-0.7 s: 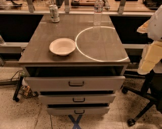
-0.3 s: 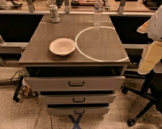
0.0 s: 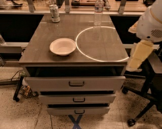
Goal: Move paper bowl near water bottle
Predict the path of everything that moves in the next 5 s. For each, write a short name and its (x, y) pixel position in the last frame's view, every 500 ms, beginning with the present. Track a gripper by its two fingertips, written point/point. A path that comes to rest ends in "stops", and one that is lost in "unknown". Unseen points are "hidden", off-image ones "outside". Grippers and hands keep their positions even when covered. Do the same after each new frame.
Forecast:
white paper bowl: (63, 47) (63, 47) (63, 47) (63, 47) (63, 47) (63, 47) (62, 47) (63, 46) (66, 40) (69, 35) (73, 31)
robot gripper with yellow fingers: (130, 69)/(129, 30) (99, 59)/(103, 28) (83, 53)/(90, 26) (74, 48)/(83, 23) (65, 44)/(74, 22) (62, 46)/(73, 27) (63, 48)/(71, 37) (67, 47)/(71, 43) (71, 39)/(75, 36) (73, 32)/(77, 29) (78, 27)/(82, 25)

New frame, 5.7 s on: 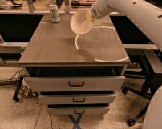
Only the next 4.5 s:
white paper bowl: (83, 22) (89, 23) (96, 24) (101, 24) (104, 25) (105, 26) (106, 27) stops
robot gripper with yellow fingers: (87, 18)/(91, 18) (94, 20)/(98, 20) (101, 22)/(104, 22) (106, 24)/(109, 24) (108, 26)/(111, 26) (106, 26)/(116, 25) (105, 27)/(120, 25) (107, 20)/(123, 18) outside outside

